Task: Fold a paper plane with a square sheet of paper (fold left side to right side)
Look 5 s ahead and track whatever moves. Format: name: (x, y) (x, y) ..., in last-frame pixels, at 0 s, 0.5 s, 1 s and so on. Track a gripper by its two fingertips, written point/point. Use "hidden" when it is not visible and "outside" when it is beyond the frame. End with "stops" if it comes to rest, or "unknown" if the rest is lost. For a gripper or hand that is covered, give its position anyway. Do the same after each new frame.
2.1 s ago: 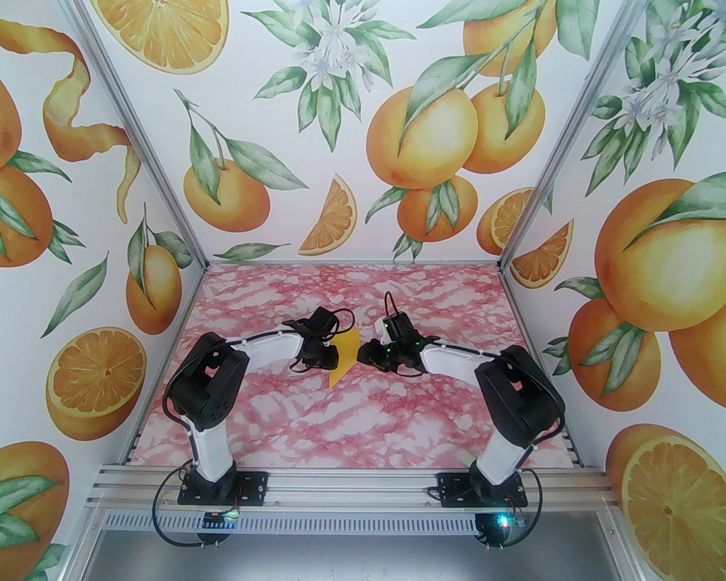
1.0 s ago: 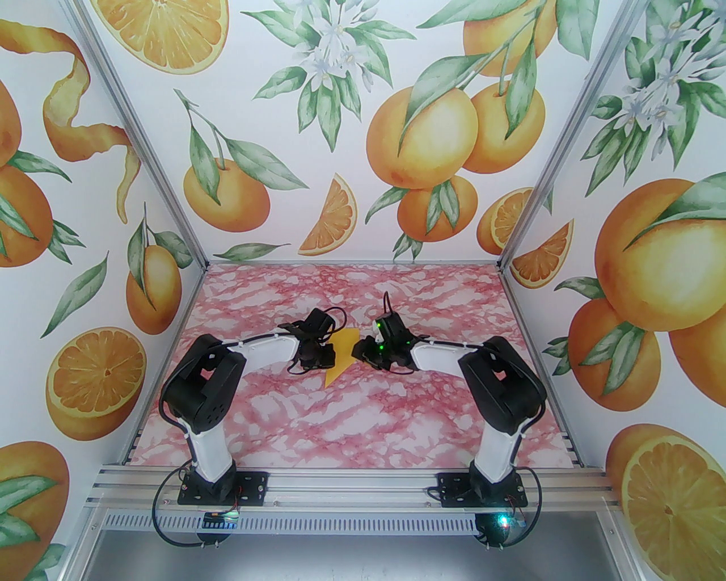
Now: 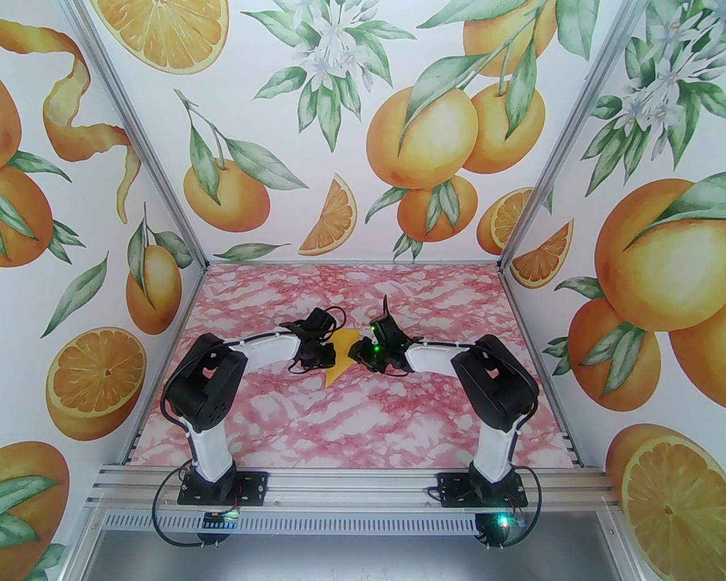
left gripper: (334, 355)/(334, 359) (336, 355)/(336, 359) (341, 360)/(341, 363) (347, 365)/(347, 369) (348, 368)/(348, 371) (345, 368)/(345, 372) (342, 369)/(342, 372) (339, 363)/(339, 366) stops

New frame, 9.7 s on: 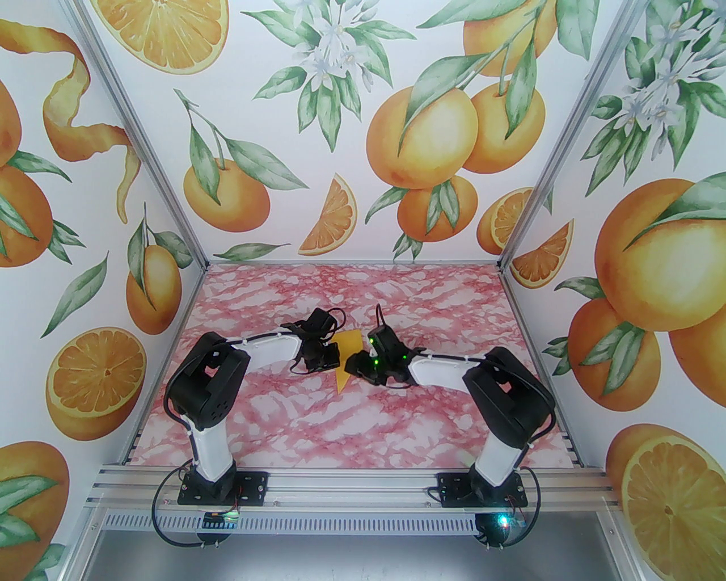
right gripper: (345, 365)/(345, 370) (337, 376)/(337, 380) (341, 380)/(341, 384) (339, 379)/(339, 383) (342, 369)/(342, 374) (354, 357)/(354, 361) (351, 355)/(351, 359) (345, 354)/(345, 357) (342, 354)/(342, 357) stops

